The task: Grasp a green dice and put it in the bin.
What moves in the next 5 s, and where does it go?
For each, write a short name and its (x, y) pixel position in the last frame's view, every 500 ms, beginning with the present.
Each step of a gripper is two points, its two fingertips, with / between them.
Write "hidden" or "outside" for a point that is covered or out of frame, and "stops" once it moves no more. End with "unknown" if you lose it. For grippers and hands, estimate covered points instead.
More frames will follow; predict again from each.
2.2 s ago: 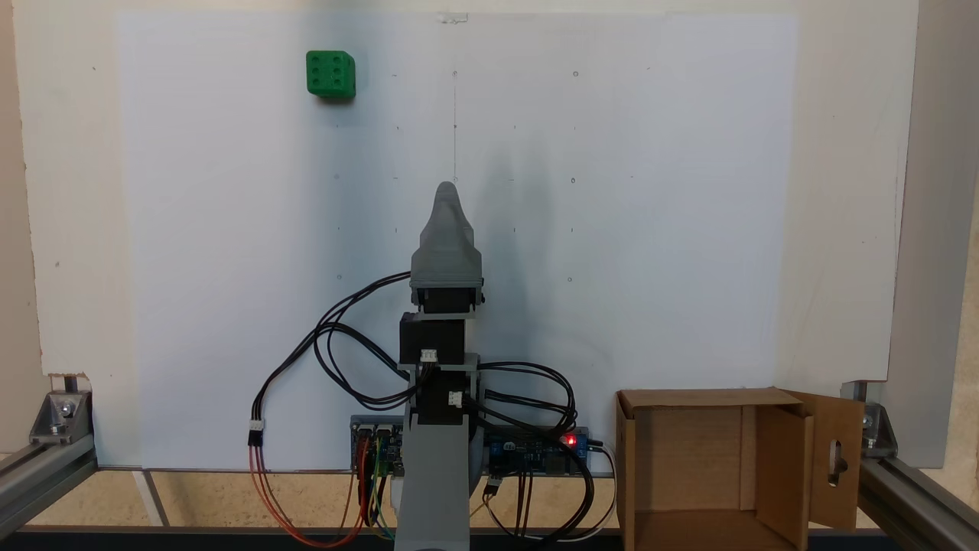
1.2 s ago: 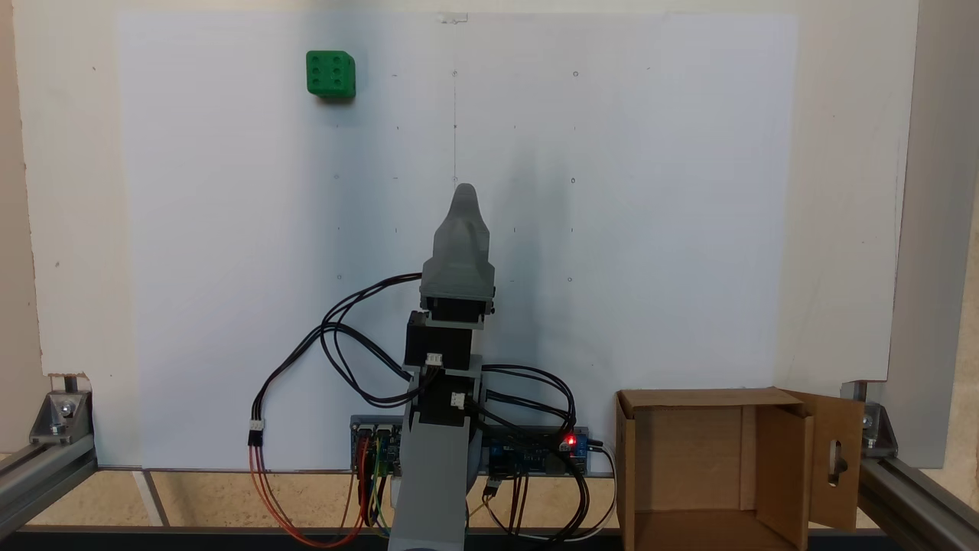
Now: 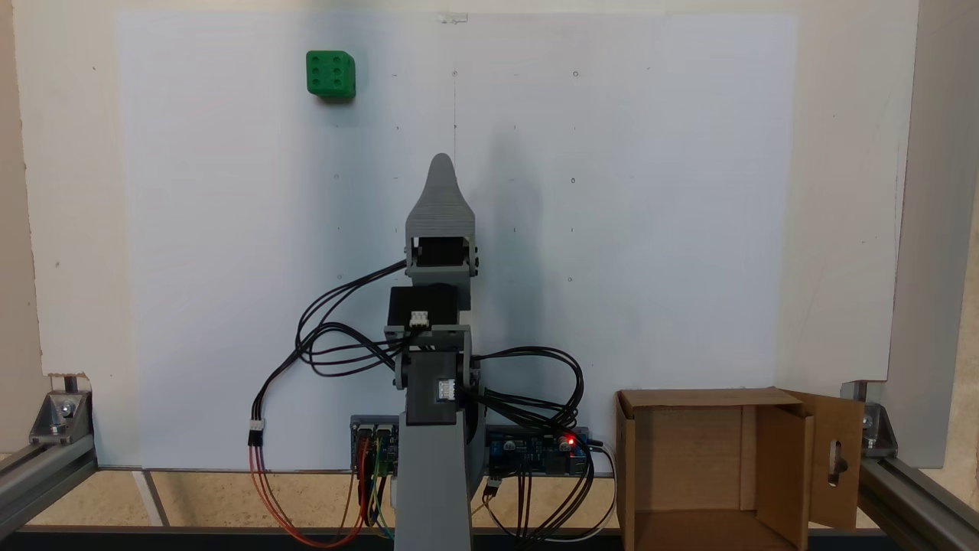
gripper: (426, 131)/(434, 158) (389, 128)/(395, 184) (286, 71)/(303, 144) outside/(251, 55) outside/(265, 48) outside/(274, 28) outside/(287, 27) outside/(289, 26) outside/(298, 30) outside/(303, 38) outside/(305, 34)

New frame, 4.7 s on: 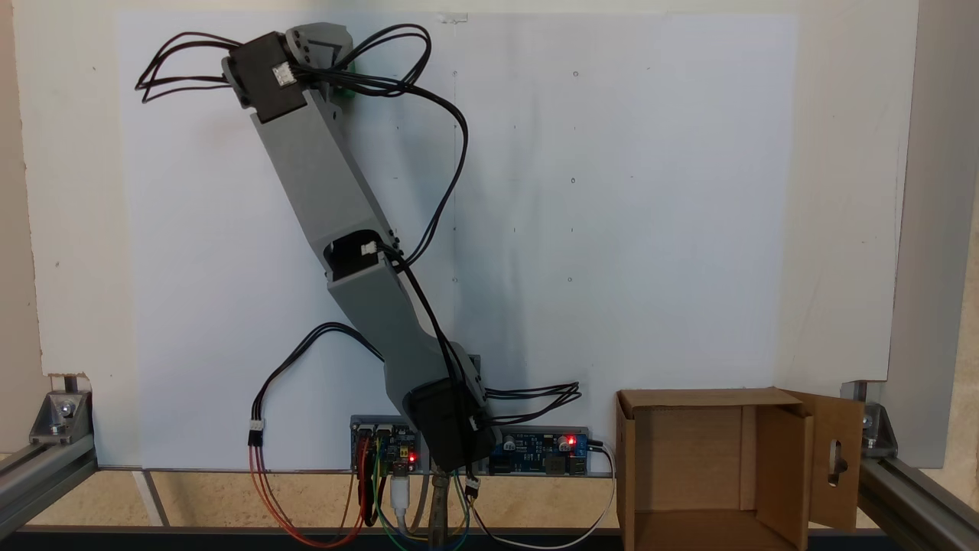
green dice: (330, 75) (330, 78) (330, 81) hidden hidden (594, 205) (712, 410) (703, 451) (714, 435) (719, 429) (719, 429)
gripper: outside/(303, 35) outside/(306, 34) outside/(306, 28) outside/(281, 25) outside/(319, 22) (671, 95)/(644, 119) (841, 426)/(803, 426) (802, 473)/(766, 474) (890, 442)/(817, 441) (687, 45)/(646, 104) outside/(394, 52)

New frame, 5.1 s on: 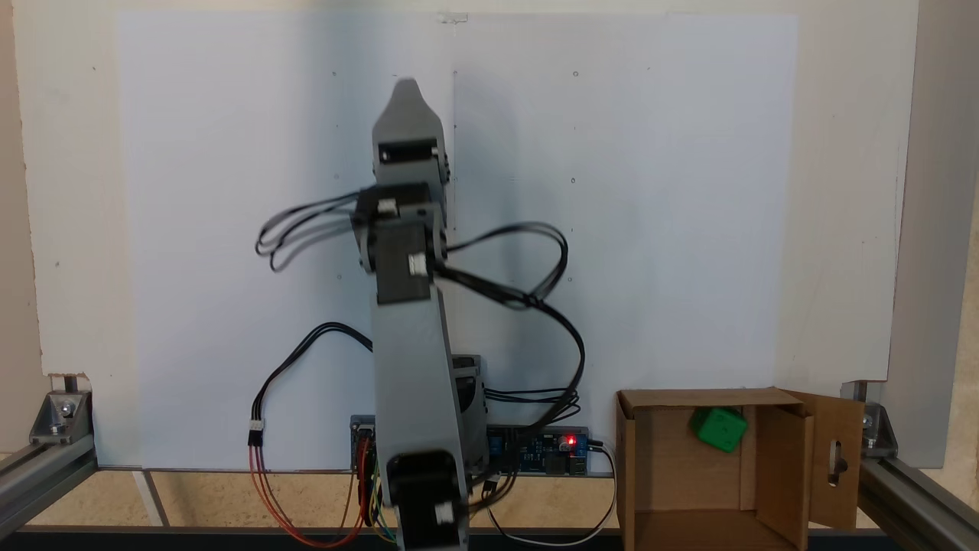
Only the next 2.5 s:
gripper: (387, 21)/(400, 77) (461, 102)/(463, 116) (438, 205)/(443, 187) (443, 248)/(448, 215) (443, 249)/(449, 216) unknown

